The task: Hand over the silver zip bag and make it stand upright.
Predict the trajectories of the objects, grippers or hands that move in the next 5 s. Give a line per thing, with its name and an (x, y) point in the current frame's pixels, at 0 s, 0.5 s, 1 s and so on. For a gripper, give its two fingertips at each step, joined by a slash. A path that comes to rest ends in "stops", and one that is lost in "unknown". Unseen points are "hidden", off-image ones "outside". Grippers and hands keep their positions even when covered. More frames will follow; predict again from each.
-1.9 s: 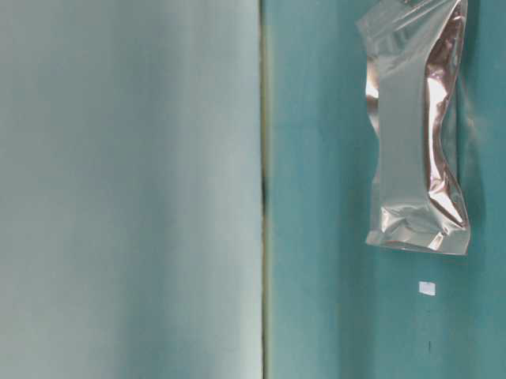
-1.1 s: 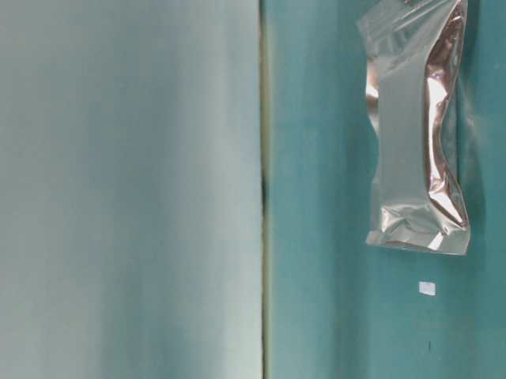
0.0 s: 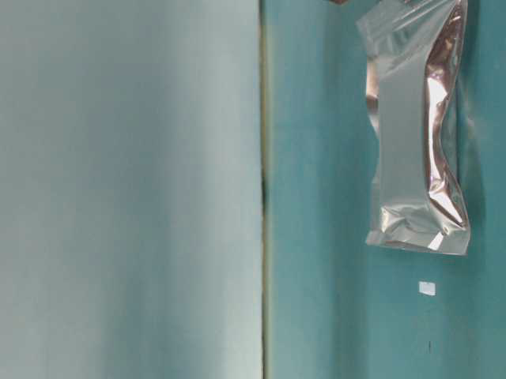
silver zip bag: (415, 125) (415, 125) (415, 125) (415, 125) (412, 125) (367, 102) (314, 86) (279, 103) (263, 117) (261, 127) (266, 138)
left gripper: (343, 1)/(337, 0) (371, 30)/(365, 24) (387, 56)/(382, 45) (406, 37)/(409, 15) (403, 36)/(409, 24) (307, 48)/(308, 43) (218, 67)/(216, 67) (196, 100)/(193, 100) (184, 119)/(181, 119) (180, 128)/(178, 128) (185, 139)/(182, 139)

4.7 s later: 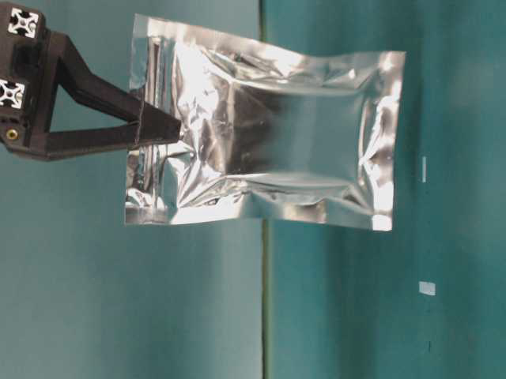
silver zip bag: (261, 130) (269, 143) (276, 156) (283, 166) (288, 165) (292, 164) stops
left gripper: (179, 131)/(177, 131) (188, 143)/(185, 143) (196, 156)/(193, 156) (204, 165)/(201, 165) (211, 163)/(209, 163) (217, 161)/(214, 161) (217, 163)/(214, 163) (217, 163)/(215, 163) (218, 162)/(216, 162) stops
right gripper: outside outside outside (231, 371)/(221, 359) (271, 328)/(254, 319) (315, 281)/(292, 275) (347, 236)/(322, 238) (363, 186)/(339, 194) (369, 157)/(349, 167) (364, 154)/(350, 164) (364, 155)/(352, 164)

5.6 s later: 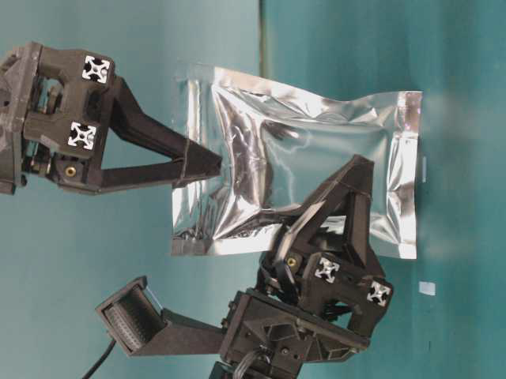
left gripper: (221, 166)/(218, 166) (241, 142)/(224, 152) (165, 129)/(152, 136) (120, 109)/(109, 117) (111, 93)/(102, 106) (109, 81)/(100, 98) (111, 73)/(102, 93) (116, 67)/(106, 88) (120, 65)/(109, 86) stops

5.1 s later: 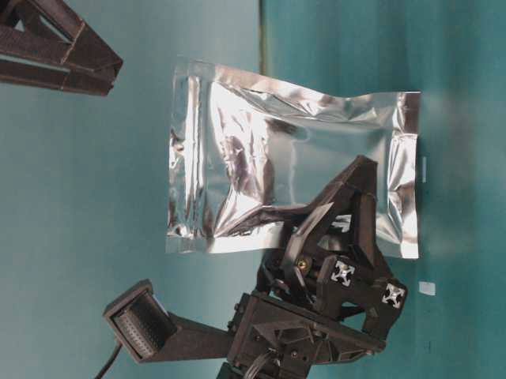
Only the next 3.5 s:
left gripper: (121, 67)/(110, 88) (124, 69)/(113, 89) (127, 70)/(117, 89) (130, 71)/(119, 89) (131, 71)/(120, 89) (128, 76)/(118, 93) (123, 83)/(114, 99) (123, 83)/(114, 99)

